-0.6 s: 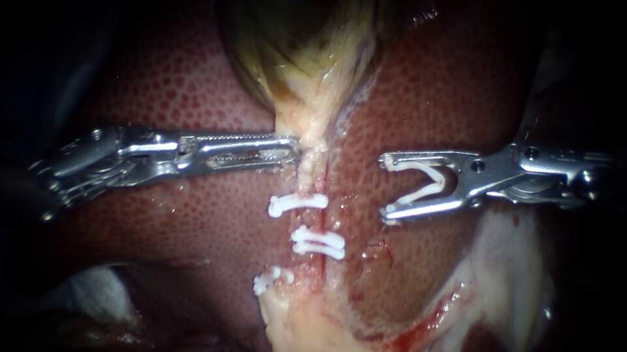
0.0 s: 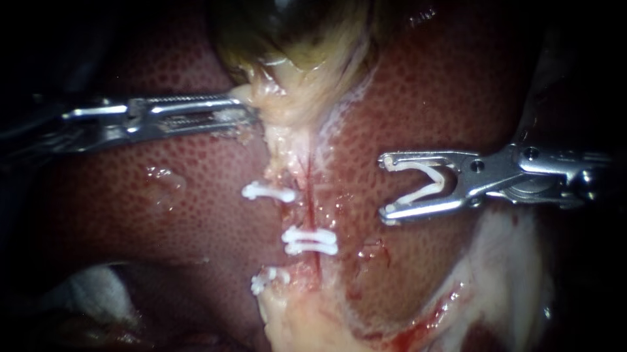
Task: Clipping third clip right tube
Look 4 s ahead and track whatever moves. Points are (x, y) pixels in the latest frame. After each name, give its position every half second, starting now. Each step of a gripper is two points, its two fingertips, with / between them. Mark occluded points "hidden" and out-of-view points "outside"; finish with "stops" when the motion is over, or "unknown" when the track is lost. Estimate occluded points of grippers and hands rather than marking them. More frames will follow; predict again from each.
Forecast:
white surgical clip: (416, 184) (379, 191) (342, 198) (310, 208) (297, 226) (297, 212) (297, 203) (297, 195) (299, 195)
left gripper: (251, 100)/(258, 119) (240, 95)/(246, 116) (230, 91)/(234, 113) (222, 87)/(225, 110) stops
right gripper: (380, 160)/(382, 216) (349, 167)/(342, 223) (317, 174)/(302, 229) (288, 184)/(270, 237) (267, 206)/(268, 250) (267, 194)/(266, 237) (266, 189)/(265, 224) (267, 192)/(263, 206) (268, 192)/(265, 205)

